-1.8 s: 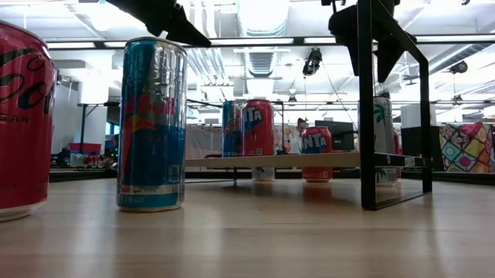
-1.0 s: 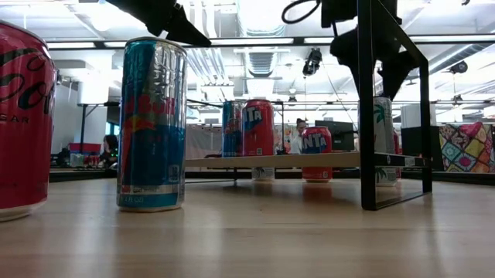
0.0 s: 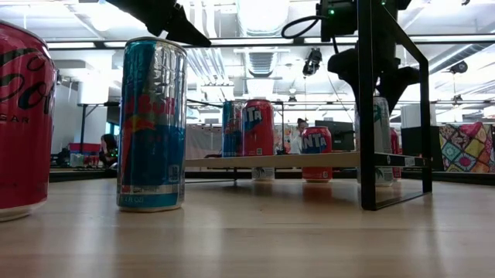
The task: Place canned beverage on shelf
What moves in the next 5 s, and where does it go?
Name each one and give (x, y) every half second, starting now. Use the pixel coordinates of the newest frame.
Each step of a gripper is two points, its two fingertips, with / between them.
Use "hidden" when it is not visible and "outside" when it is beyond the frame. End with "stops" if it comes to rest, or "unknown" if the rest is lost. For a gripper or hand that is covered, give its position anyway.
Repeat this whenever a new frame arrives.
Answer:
white Celsius Peach Vibe can: (374, 141) (356, 118) (325, 86) (318, 83) (318, 88) (309, 91) (314, 104) (313, 105) (317, 108) stops
robot's right gripper: (366, 117)/(383, 119) (350, 99)/(368, 104) (321, 56)/(337, 66) (314, 47)/(328, 60) (326, 62)/(331, 71) (312, 63)/(318, 71) (316, 75)/(320, 82) (317, 76)/(321, 83) (322, 83)/(325, 89) stops

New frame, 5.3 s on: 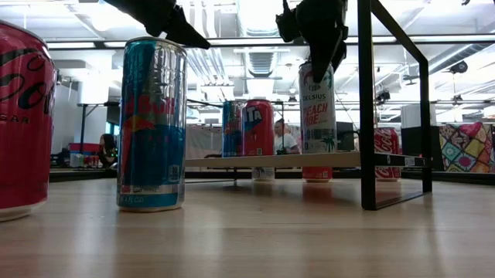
robot's left gripper: (208, 46)/(208, 46) (208, 46)/(208, 46) (208, 46)/(208, 46) (208, 46)/(208, 46) (208, 46)/(208, 46) (208, 46)/(208, 46) (208, 46)/(208, 46) (210, 43)/(210, 43) (216, 30)/(216, 30) (229, 27)/(229, 27) (239, 32)/(239, 32)
robot's right gripper: (318, 83)/(322, 90) (317, 84)/(322, 90) (318, 84)/(323, 91) (315, 83)/(324, 91) (314, 81)/(324, 90) (307, 71)/(318, 80) (287, 43)/(300, 52) (300, 23)/(308, 35) (329, 35)/(332, 41) (345, 66)/(345, 66) (344, 93)/(344, 93)

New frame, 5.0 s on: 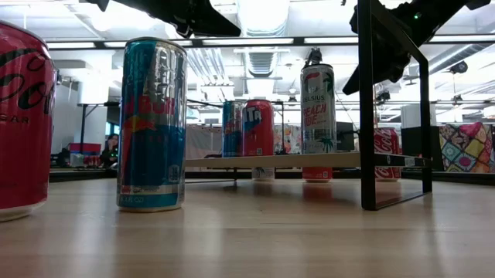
robot's right gripper: (344, 93)/(344, 93) (339, 101)/(339, 101) (336, 101)/(336, 101) (338, 85)/(338, 85) (326, 82)/(326, 82) (325, 82)/(325, 82) (318, 71)/(318, 71) (317, 70)/(317, 70) (319, 73)/(319, 73) (318, 73)/(318, 73) (311, 46)/(311, 46)

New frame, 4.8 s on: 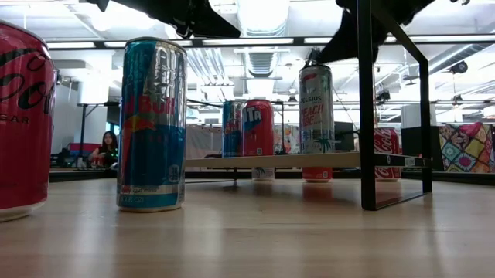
robot's left gripper: (238, 34)/(238, 34) (238, 30)/(238, 30) (230, 26)/(230, 26) (190, 46)/(190, 46) (162, 56)/(162, 56) (149, 29)/(149, 29) outside outside outside outside outside
robot's right gripper: (315, 61)/(315, 61) (305, 22)/(305, 22) (306, 9)/(306, 9) (318, 19)/(318, 20) (334, 17)/(334, 18) (348, 0)/(348, 0) outside outside outside outside outside

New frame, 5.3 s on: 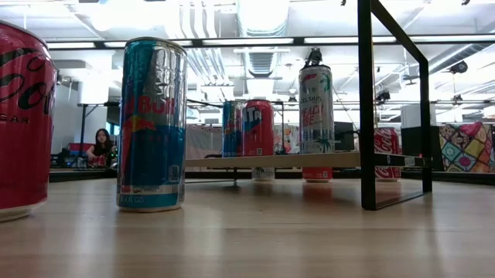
blue and silver Red Bull can: (152, 125) (152, 125) (152, 125) (152, 125) (152, 125) (152, 125) (152, 125) (152, 125) (153, 126) (142, 100) (140, 83)
robot's right gripper: outside outside outside outside outside/(187, 6) (148, 31)/(171, 61) (137, 55)/(162, 84) (134, 59)/(156, 87) (138, 64)/(153, 84) (127, 32)/(145, 58) (120, 1)/(139, 28)

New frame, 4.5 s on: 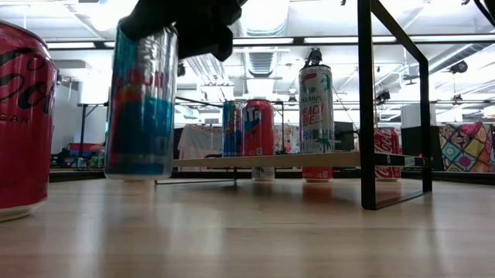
blue and silver Red Bull can: (142, 100) (140, 83) (148, 81) (169, 97) (187, 106) (201, 114) (207, 116) (212, 118) stops
robot's right gripper: (127, 32)/(145, 58) (120, 1)/(139, 28) (145, 43)/(164, 59) (164, 64)/(183, 74) (182, 81)/(200, 89) (193, 89)/(210, 94) (199, 93)/(217, 98) (204, 96)/(221, 101) stops

